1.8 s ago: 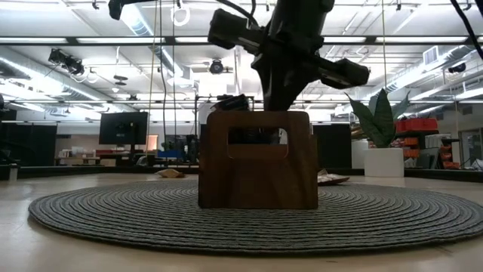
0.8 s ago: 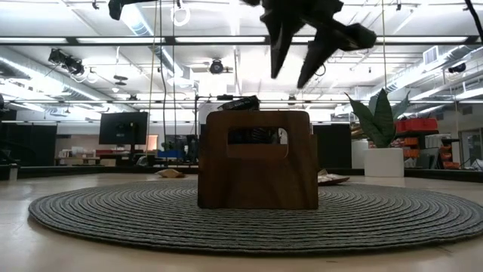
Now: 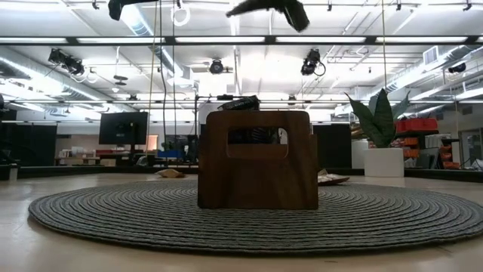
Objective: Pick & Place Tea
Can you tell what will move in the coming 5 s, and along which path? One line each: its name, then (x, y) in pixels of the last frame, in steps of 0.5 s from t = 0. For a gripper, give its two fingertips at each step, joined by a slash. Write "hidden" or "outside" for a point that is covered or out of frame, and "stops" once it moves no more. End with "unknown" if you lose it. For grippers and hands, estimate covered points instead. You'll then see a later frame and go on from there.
white and tan tea packet: (326, 178) (326, 178) (326, 178) (326, 178) (326, 178) (326, 178) (320, 176) (312, 171) (314, 139) (315, 101) (312, 43)
robot's left gripper: outside outside outside outside outside outside outside outside outside (165, 1)/outside (188, 13)/(189, 5)
robot's right gripper: outside/(227, 14) (299, 24)/(308, 45) (357, 117)/(373, 136) (354, 136)/(372, 154) (332, 151)/(350, 169) (327, 163)/(346, 179) (322, 161)/(340, 177) (313, 166)/(323, 176) (313, 147)/(314, 148) (325, 100)/(325, 100) (318, 34)/(318, 34)

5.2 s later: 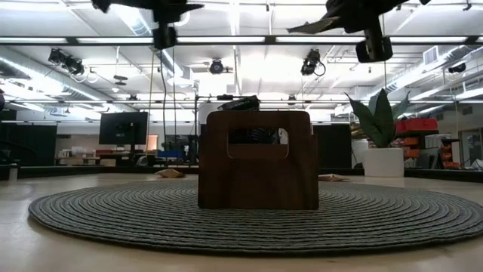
white and tan tea packet: (312, 26) (289, 4) (280, 1) (275, 1) hidden hidden hidden hidden hidden hidden hidden
robot's left gripper: (202, 7)/outside (235, 13)/outside (253, 12)/outside (269, 19)/outside outside outside outside outside outside outside outside
robot's right gripper: (320, 26)/(320, 26) (304, 5)/(304, 5) outside outside outside outside outside outside outside outside outside

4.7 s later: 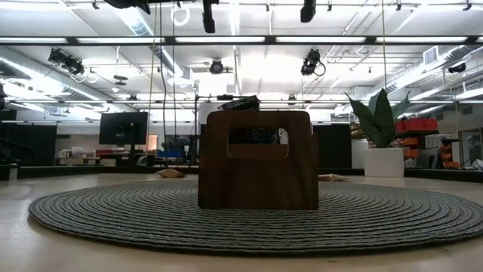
white and tan tea packet: hidden hidden hidden hidden hidden hidden hidden (281, 30) (284, 71) (291, 96) (291, 116)
robot's right gripper: outside outside outside outside outside outside outside (288, 19)/(288, 19) (281, 66)/(281, 66) (289, 92)/(289, 92) (288, 111)/(288, 112)

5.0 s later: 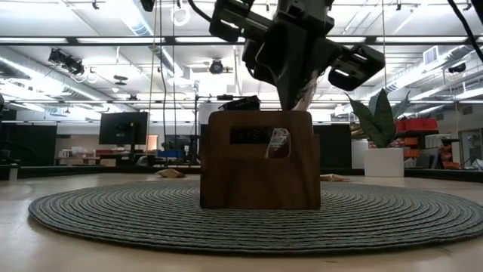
white and tan tea packet: (291, 116) (289, 123) (288, 128) stops
robot's right gripper: (288, 111)/(288, 112) (284, 117)/(288, 118) (276, 106)/(303, 117) (253, 32)/(278, 52) (264, 24)/(276, 36) (267, 8)/(267, 8) outside (313, 27)/(313, 27) (344, 95)/(344, 95) (369, 145)/(369, 145) (363, 146)/(377, 162)

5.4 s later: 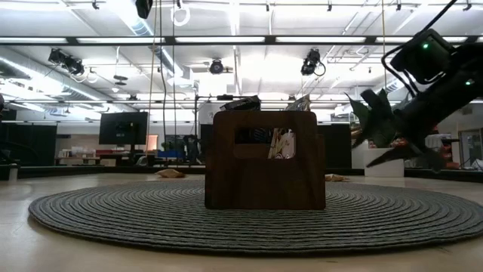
tan tea packet: (331, 178) (330, 178) (330, 178) (330, 175) (324, 162) (302, 122) (279, 69) (260, 28) (251, 13) (250, 12) (249, 8)
robot's left gripper: outside outside outside outside outside outside outside (192, 7)/outside (213, 12)/outside (230, 11)/outside (238, 6)/outside
robot's right gripper: (353, 149)/(368, 166) (336, 158)/(351, 175) (332, 170)/(347, 186) (350, 186)/(351, 187) (337, 167)/(337, 167) (317, 124)/(317, 124) (291, 73)/(291, 73) (276, 32)/(276, 32) (265, 17)/(265, 17) (265, 16)/(265, 16) (264, 13)/(264, 13)

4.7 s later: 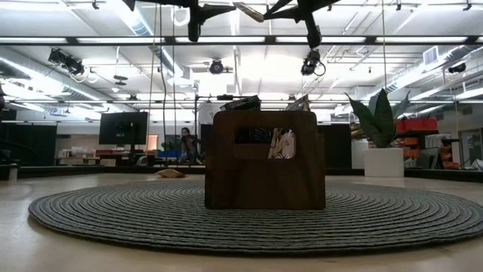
tan tea packet: (250, 12) (249, 5) (248, 2) hidden hidden hidden hidden hidden hidden hidden hidden
robot's left gripper: (236, 9)/outside (238, 0)/outside outside outside outside outside outside outside outside outside outside
robot's right gripper: (265, 16)/(265, 16) (263, 9)/(263, 9) (261, 1)/(262, 5) outside outside outside outside outside outside outside outside

